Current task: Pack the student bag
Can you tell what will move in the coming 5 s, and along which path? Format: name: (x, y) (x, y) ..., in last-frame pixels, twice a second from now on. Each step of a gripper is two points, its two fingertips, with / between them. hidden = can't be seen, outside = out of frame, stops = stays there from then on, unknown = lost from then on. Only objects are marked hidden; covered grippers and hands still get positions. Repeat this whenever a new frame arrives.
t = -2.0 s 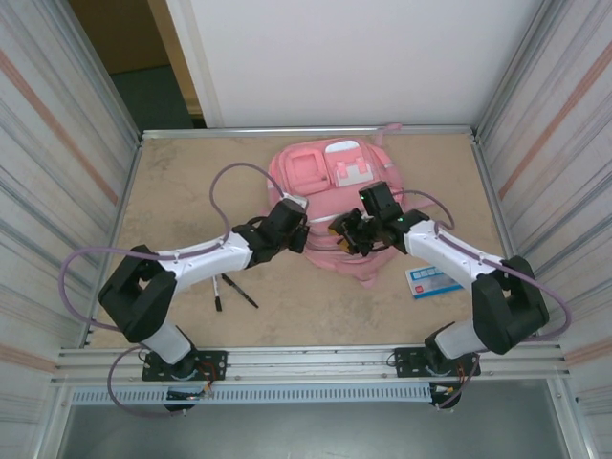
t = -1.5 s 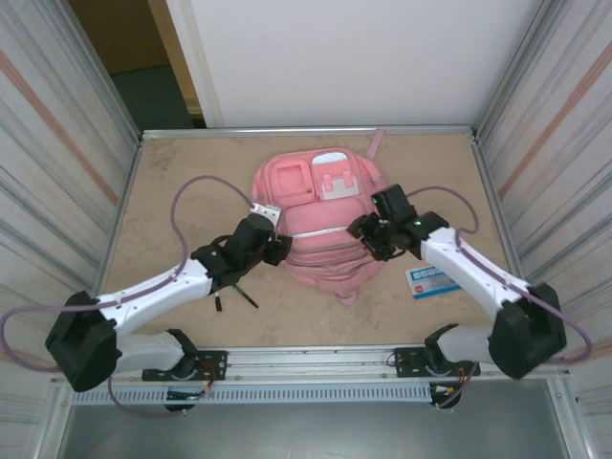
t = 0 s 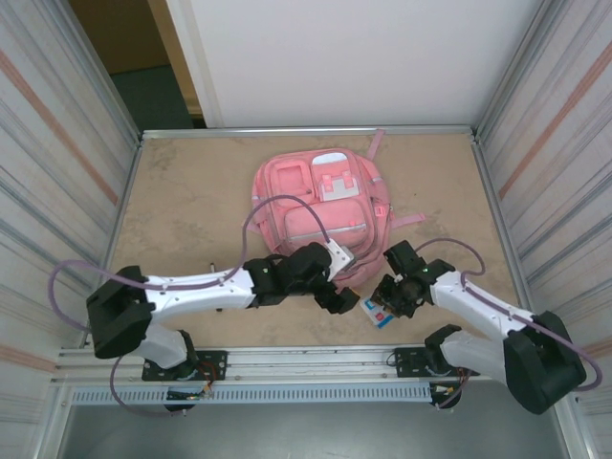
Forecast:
pink backpack: (322, 214) (322, 209) (322, 209) (322, 208) (322, 212) (322, 216) (322, 218) (322, 218) (324, 218) (328, 219) (332, 226)
blue and white stationery packet: (391, 302) (398, 300) (399, 299) (394, 292) (396, 279) (399, 265) (392, 250) (387, 245) (381, 248) (360, 256) (357, 243)
robot's left gripper: (337, 268)/(358, 293) (385, 293)/(395, 308) (391, 301)/(402, 311) (391, 300)/(399, 306) (385, 299)/(393, 304) (392, 275)/(401, 291) (325, 239)/(338, 263) (317, 238)/(323, 254) (332, 235)/(332, 236) (332, 220)/(332, 221) (338, 223)/(338, 224)
robot's right gripper: (374, 301)/(383, 307) (405, 277)/(416, 292) (403, 280)/(415, 299) (394, 276)/(402, 290) (394, 288)/(396, 290) (406, 273)/(406, 273) (402, 246)/(402, 246) (395, 243)/(395, 243) (391, 246)/(391, 246) (369, 254)/(369, 254) (366, 241)/(366, 241)

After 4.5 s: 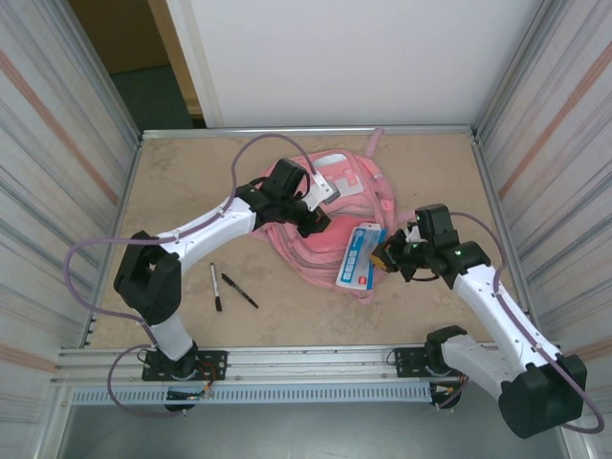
blue and white stationery packet: (361, 257) (357, 244) (350, 238) (344, 234) (346, 235) (349, 236) hidden hidden hidden hidden hidden
white marker with black cap: (215, 287) (215, 287) (215, 287) (215, 287) (215, 287) (215, 287) (215, 287) (215, 287) (219, 279) (231, 263) (257, 254)
robot's left gripper: (332, 221)/(332, 221) (337, 223)/(337, 223) (341, 223)/(342, 223) (343, 222)/(343, 223) (339, 224)/(339, 224) (305, 227)/(318, 233) (201, 262)/(221, 253) (209, 288)/(220, 283) (213, 275)/(215, 274) (233, 258)/(234, 258) (247, 261)/(251, 255)
robot's right gripper: (370, 254)/(370, 254) (367, 243)/(367, 243) (361, 233)/(361, 233) (346, 224)/(346, 234) (367, 231)/(374, 253) (362, 241)/(380, 249) (311, 266)/(332, 261) (296, 265)/(317, 260) (287, 267)/(307, 262) (246, 277)/(263, 272) (243, 280)/(245, 279)

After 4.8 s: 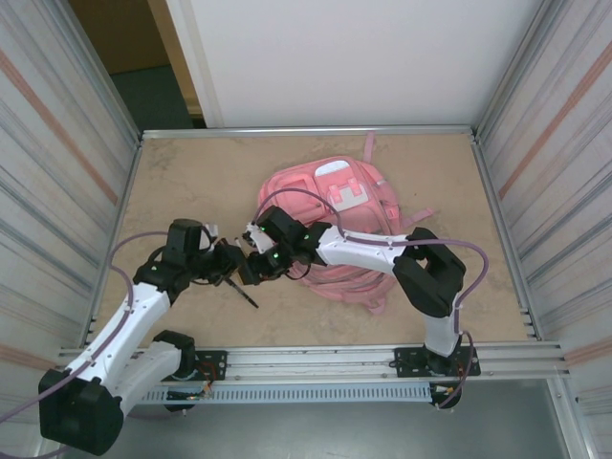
pink backpack: (332, 229) (332, 229) (332, 229) (332, 229) (332, 223) (337, 224) (338, 224) (339, 224) (344, 226) stops
white marker with black cap: (245, 260) (282, 241) (354, 226) (414, 227) (409, 248) (382, 248) (374, 244) (369, 240) (360, 239) hidden hidden
robot's left gripper: (247, 257)/(247, 256) (244, 260)/(256, 247) (300, 251)/(317, 260) (328, 242)/(336, 265) (333, 240)/(333, 241) (348, 232)/(348, 232) (351, 230)/(352, 231) (351, 231)/(352, 232) (356, 230)/(356, 231) (354, 228)/(354, 229) (353, 235)/(357, 241)
robot's right gripper: (238, 280)/(245, 279) (260, 273)/(263, 273) (344, 235)/(347, 236) (397, 237)/(399, 239) (389, 256)/(391, 258) (354, 262)/(356, 265) (352, 249)/(353, 252) (356, 240)/(357, 243) (354, 232)/(356, 235) (355, 230)/(362, 243) (385, 232)/(396, 242)

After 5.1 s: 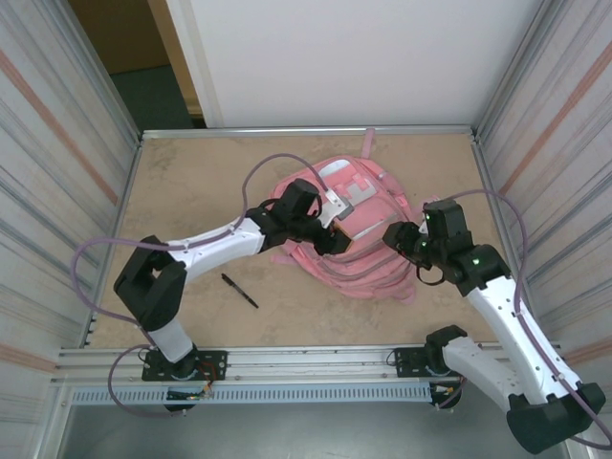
black pen: (240, 291) (240, 291) (240, 291) (240, 291) (250, 296) (271, 287) (343, 236) (414, 228) (406, 238) (397, 247) (385, 245)
robot's left gripper: (349, 235)/(354, 242) (272, 233)/(283, 236) (193, 256)/(209, 250) (191, 261)/(206, 252) (184, 272)/(198, 261) (216, 254)/(226, 245) (297, 251)/(310, 258) (358, 245)/(371, 263) (359, 240)/(371, 257) (367, 241)/(368, 241) (365, 221)/(366, 221)
robot's right gripper: (386, 232)/(398, 240) (319, 240)/(334, 239) (250, 269)/(265, 262) (228, 294)/(241, 286) (242, 292)/(244, 290) (261, 290)/(262, 289) (349, 228)/(350, 228) (429, 234)/(429, 235) (426, 251)/(426, 251) (413, 257)/(413, 258) (390, 242)/(390, 242)

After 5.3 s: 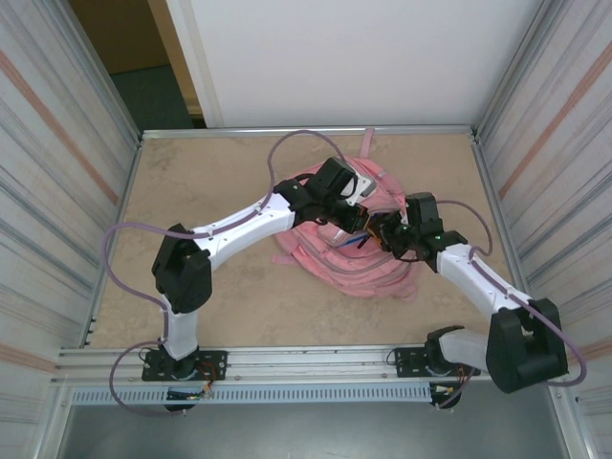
pink backpack: (346, 227) (346, 227) (346, 227) (344, 227) (340, 225) (304, 224) (277, 228) stops
robot's left gripper: (368, 219)/(368, 219) (358, 218)/(363, 220) (310, 238)/(327, 243) (311, 240)/(327, 238) (325, 239)/(326, 239) (288, 246)/(288, 246) (269, 254)/(269, 254) (269, 257)/(269, 257) (273, 258)/(273, 258) (260, 254)/(260, 254) (261, 241)/(261, 241)
robot's right gripper: (370, 226)/(372, 232) (384, 219)/(390, 231) (382, 244)/(395, 251) (369, 244)/(384, 250) (370, 247)/(385, 253) (333, 228)/(344, 231) (319, 231)/(334, 232) (289, 271)/(306, 272) (292, 276)/(297, 277) (309, 271)/(310, 271) (306, 269)/(307, 269)

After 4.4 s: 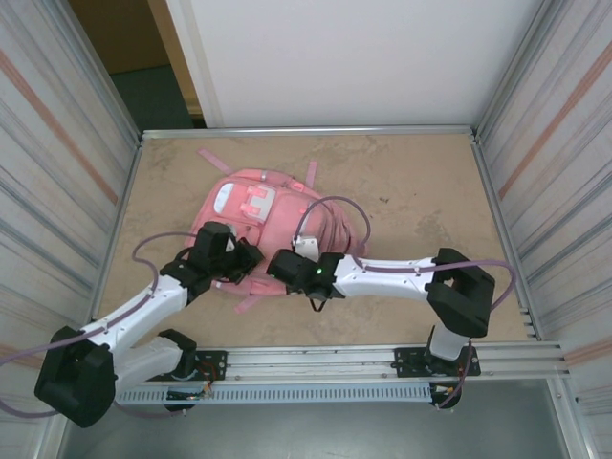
pink backpack: (273, 230) (273, 230) (274, 230) (276, 231) (285, 231) (302, 227) (302, 232) (302, 232) (303, 227) stops
robot's left gripper: (263, 254)/(263, 254) (261, 249)/(261, 249) (230, 233)/(240, 221) (251, 264)/(258, 256) (255, 254)/(255, 254) (252, 226)/(263, 216) (253, 253)/(265, 242) (262, 247)/(263, 247) (264, 241)/(264, 241) (234, 226)/(255, 216) (190, 228)/(224, 228)
robot's right gripper: (299, 273)/(300, 273) (310, 269)/(311, 268) (265, 274)/(266, 273) (257, 282)/(258, 281) (306, 265)/(307, 265) (298, 274)/(298, 274) (266, 280)/(267, 279) (285, 273)/(286, 273) (315, 258)/(317, 257) (341, 238)/(374, 233) (410, 226)/(446, 232)

